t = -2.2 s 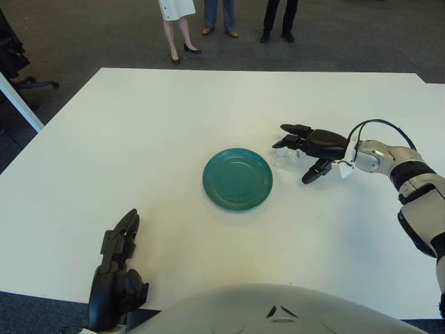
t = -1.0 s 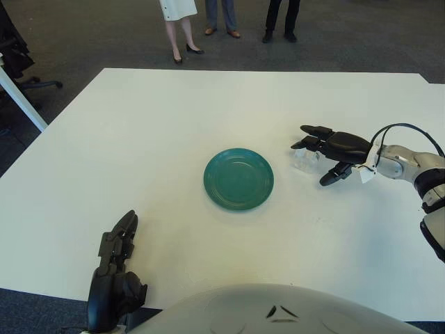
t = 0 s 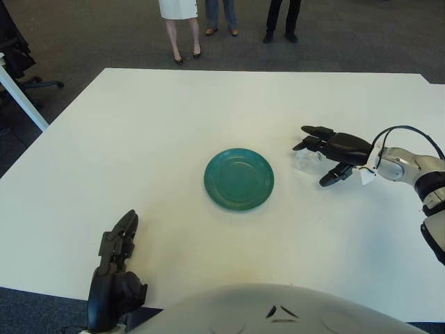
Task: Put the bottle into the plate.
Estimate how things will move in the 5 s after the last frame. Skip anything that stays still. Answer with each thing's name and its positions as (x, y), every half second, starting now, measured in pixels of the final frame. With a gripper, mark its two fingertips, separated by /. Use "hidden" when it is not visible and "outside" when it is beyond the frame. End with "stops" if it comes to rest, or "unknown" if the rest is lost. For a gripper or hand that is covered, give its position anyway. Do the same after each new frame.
clear plastic bottle with blue cap: (315, 152) (318, 155) (321, 158) (323, 161) (321, 160) (317, 158) (312, 149) (303, 139) (281, 140) (261, 147) (249, 155)
left gripper: (131, 274)/(133, 210) (131, 273)/(133, 209) (131, 271)/(133, 208) (131, 269)/(133, 206) (132, 265)/(133, 203) (132, 260)/(132, 198) (133, 259)/(133, 198) (134, 260)/(133, 199) (136, 260)/(134, 198) (140, 259)/(136, 198) (145, 259)/(140, 198)
right gripper: (321, 184)/(293, 149) (321, 187)/(296, 155) (321, 190)/(299, 162) (321, 193)/(302, 167) (319, 192)/(300, 166) (314, 189)/(296, 162) (309, 181)/(290, 153) (300, 174)/(281, 146) (281, 175)/(260, 148) (265, 182)/(241, 158) (254, 189)/(229, 167)

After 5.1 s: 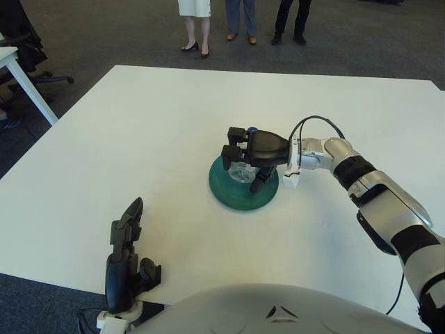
clear plastic bottle with blue cap: (246, 157) (245, 162) (245, 165) (245, 166) (243, 166) (243, 167) (244, 168) (246, 168) (246, 168) stops
left gripper: (146, 259)/(140, 198) (147, 259)/(141, 197) (147, 259)/(141, 197) (147, 258)/(142, 196) (147, 259)/(143, 197) (147, 260)/(143, 197) (147, 261)/(144, 197) (149, 259)/(145, 196) (154, 253)/(149, 195) (158, 252)/(152, 195) (161, 252)/(153, 196)
right gripper: (252, 191)/(227, 168) (251, 196)/(226, 175) (252, 199)/(226, 178) (255, 197)/(225, 175) (261, 190)/(221, 162) (262, 187)/(218, 154) (259, 180)/(218, 141) (249, 161)/(227, 114) (258, 151)/(247, 114) (278, 142)/(271, 112) (292, 141)/(289, 115)

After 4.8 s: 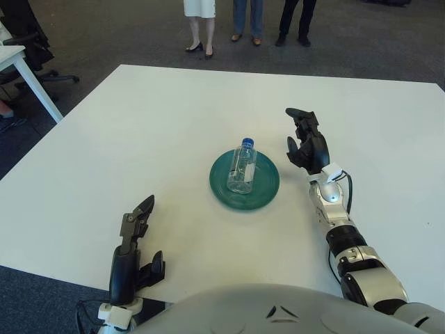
left gripper: (161, 251)/(153, 196) (161, 252)/(154, 196) (161, 253)/(155, 196) (162, 253)/(157, 196) (162, 253)/(158, 196) (160, 253)/(157, 196) (159, 253)/(157, 196) (157, 252)/(156, 195) (157, 252)/(156, 195) (159, 242)/(158, 189) (166, 198)/(168, 162)
right gripper: (289, 137)/(286, 111) (297, 146)/(295, 121) (305, 153)/(303, 129) (309, 152)/(307, 128) (309, 152)/(310, 131) (306, 149)/(308, 131) (305, 146)/(308, 131) (305, 145)/(308, 130) (305, 144)/(308, 130) (304, 143)/(307, 130) (300, 140)/(304, 127)

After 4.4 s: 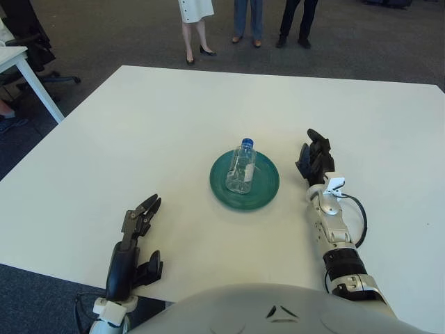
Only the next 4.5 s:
left gripper: (158, 250)/(156, 194) (164, 207)/(166, 168) (171, 163)/(176, 141) (176, 132)/(179, 119) (182, 111)/(183, 103) (192, 116)/(190, 110) (196, 132)/(194, 124) (200, 153)/(198, 142) (200, 155)/(200, 138) (197, 151)/(198, 133)
right gripper: (305, 144)/(308, 130) (301, 141)/(305, 127) (296, 137)/(301, 124) (294, 135)/(300, 122) (293, 134)/(300, 121) (293, 134)/(300, 121) (294, 135)/(300, 121) (296, 136)/(301, 122) (301, 136)/(306, 123) (305, 136)/(311, 124)

